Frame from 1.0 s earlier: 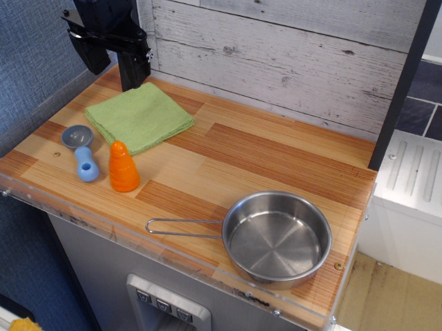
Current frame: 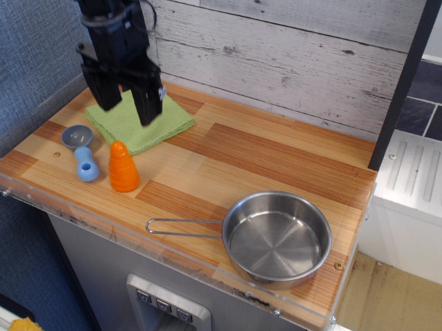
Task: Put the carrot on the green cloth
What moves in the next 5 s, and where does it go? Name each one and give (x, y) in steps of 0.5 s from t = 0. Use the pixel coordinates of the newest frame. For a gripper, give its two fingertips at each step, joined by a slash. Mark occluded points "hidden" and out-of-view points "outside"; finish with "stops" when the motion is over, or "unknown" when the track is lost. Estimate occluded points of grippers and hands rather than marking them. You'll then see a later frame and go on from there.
orange toy carrot: (123, 170) (122, 170) (121, 170) (123, 164) (126, 158) (132, 137) (135, 96) (127, 92) (119, 110) stops
black robot gripper: (110, 108)/(148, 123) (107, 134)/(145, 152) (104, 160)/(142, 181) (110, 160)/(143, 177) (116, 159)/(144, 173) (122, 140)/(151, 153) (126, 99)/(154, 111) (118, 97)/(144, 108) (111, 114)/(136, 124) (110, 109)/(144, 122) (109, 94)/(145, 108)

